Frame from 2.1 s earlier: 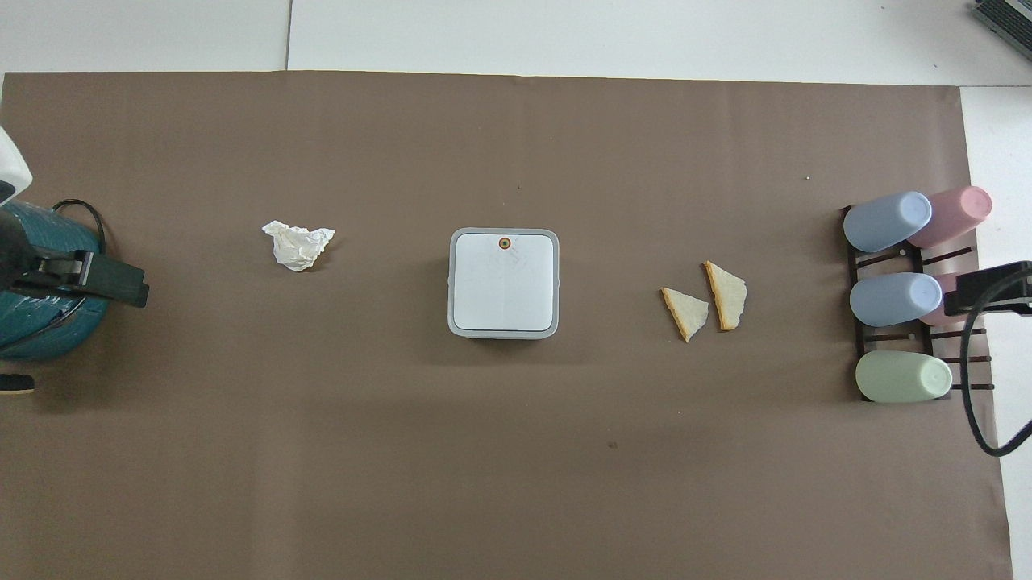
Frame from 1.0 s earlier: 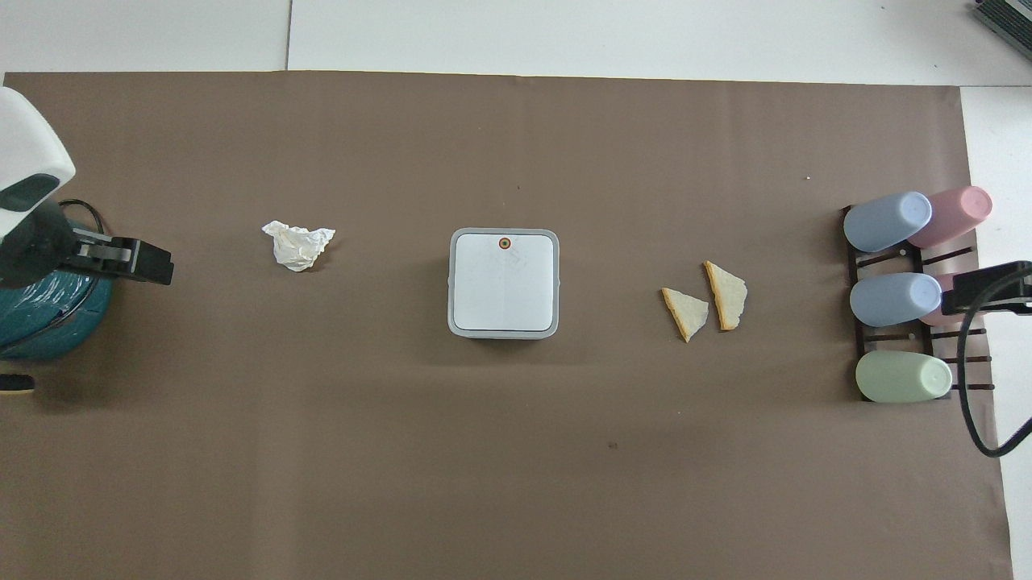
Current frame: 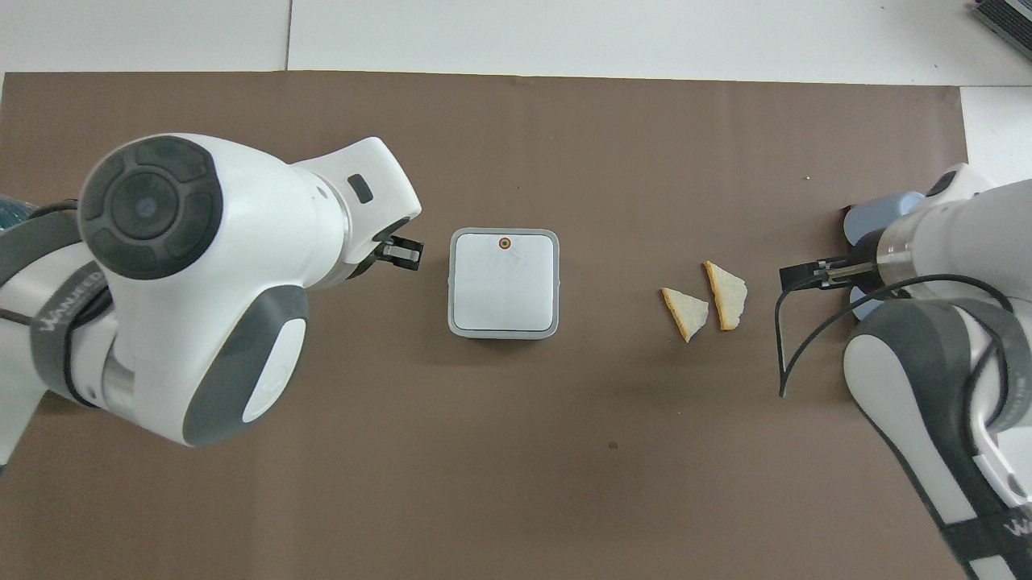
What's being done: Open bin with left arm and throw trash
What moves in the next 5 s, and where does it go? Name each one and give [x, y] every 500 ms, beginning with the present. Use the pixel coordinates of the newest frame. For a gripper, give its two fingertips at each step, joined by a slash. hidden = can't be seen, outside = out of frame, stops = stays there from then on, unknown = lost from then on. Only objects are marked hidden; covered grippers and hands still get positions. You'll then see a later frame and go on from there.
white bin lid: [503, 282] [503, 282] [503, 282] [503, 282] [503, 289] [503, 309] stops
long triangular bread piece: [726, 295] [726, 295] [726, 295] [726, 293] [729, 282] [735, 259] [670, 229] [563, 229] [510, 250] [500, 266] [497, 274]
robot's left gripper: [388, 242]/[387, 242] [467, 238]/[467, 238] [500, 240]/[499, 240] [502, 243]/[502, 243] [500, 246]/[499, 246] [445, 293]/[444, 292] [367, 265]/[366, 265] [345, 237]/[297, 240] [335, 235]/[276, 234] [328, 242]/[273, 235] [316, 241]/[289, 237]
robot's right gripper: [853, 268]/[785, 278] [772, 240]/[717, 257] [748, 258]/[699, 277] [727, 270]/[708, 277] [728, 263]/[716, 267] [742, 237]/[734, 238] [692, 205]/[684, 204] [569, 201]/[561, 198] [528, 228]/[521, 225] [537, 247]/[502, 235] [562, 244]/[503, 219]

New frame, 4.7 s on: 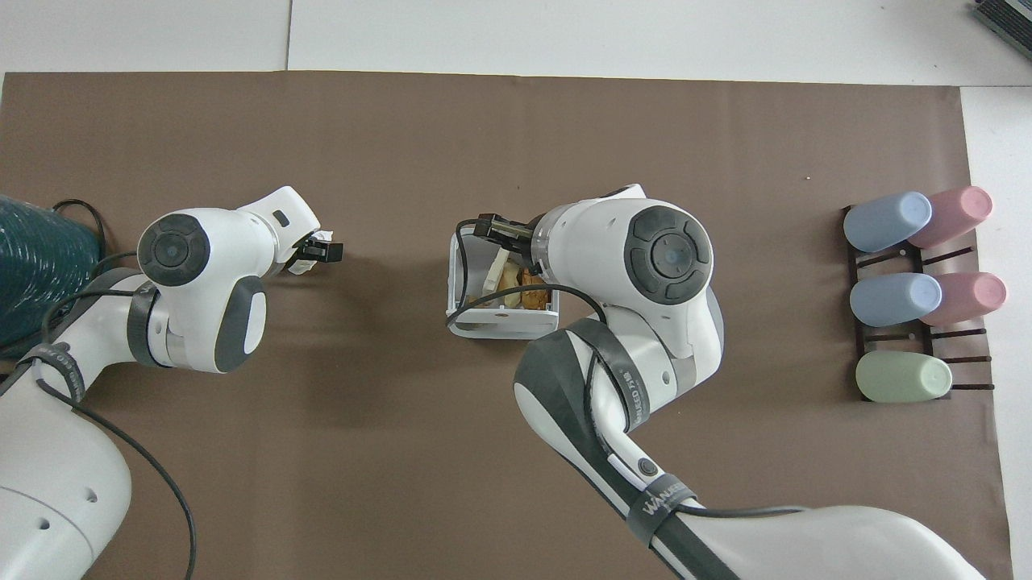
crumpled white paper: [298, 245] [297, 251] [347, 243] [407, 241] [489, 278] [514, 284] [527, 276] [527, 275] [527, 275] [527, 275] hidden
short triangular bread piece: hidden hidden hidden [674, 306] [674, 306] [674, 306] [671, 297] [676, 263] [574, 227] [497, 262] [480, 279]
robot's left gripper: [329, 244]/[275, 237] [306, 239]/[297, 238] [303, 213]/[297, 213] [416, 222]/[411, 222] [499, 255]/[479, 256] [517, 256]/[452, 262] [392, 242]/[322, 248] [192, 228]/[115, 227] [111, 240]/[17, 234] [76, 247]/outside [80, 278]/outside
robot's right gripper: [545, 252]/[493, 233] [619, 223]/[561, 192] [727, 261]/[671, 234] [730, 314]/[678, 289] [726, 316]/[676, 291] [696, 309]/[666, 293] [676, 290]/[670, 287] [685, 254]/[681, 251] [583, 218]/[579, 214] [500, 255]/[497, 250] [507, 285]/[479, 253]

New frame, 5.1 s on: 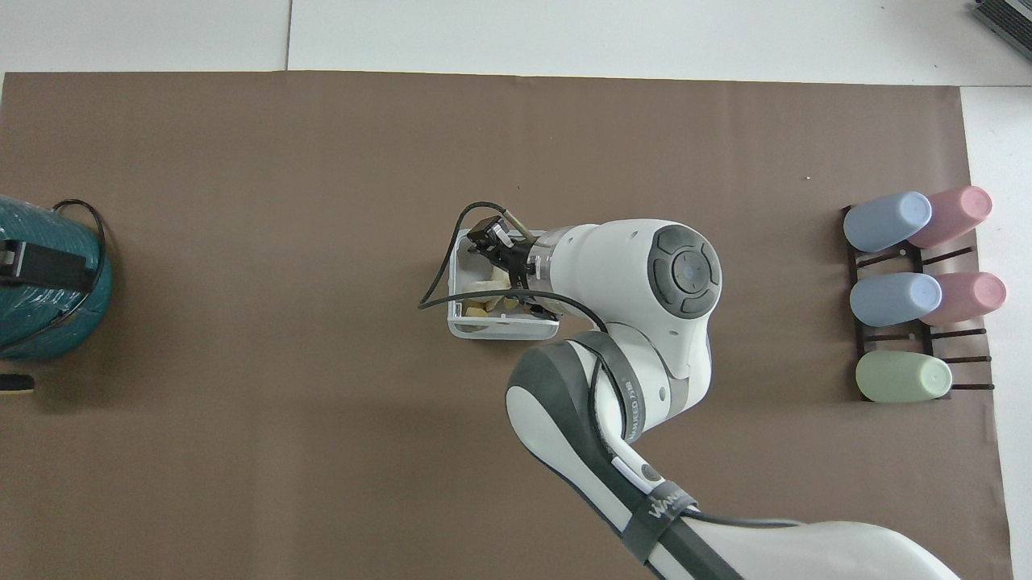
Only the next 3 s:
robot's right gripper: [510, 288]/[478, 250] [566, 236]/[520, 190] [689, 183]/[625, 158] [850, 219]/[771, 199] [1010, 283]/[917, 268] [1025, 299]/[929, 292] [1023, 301]/[927, 294]

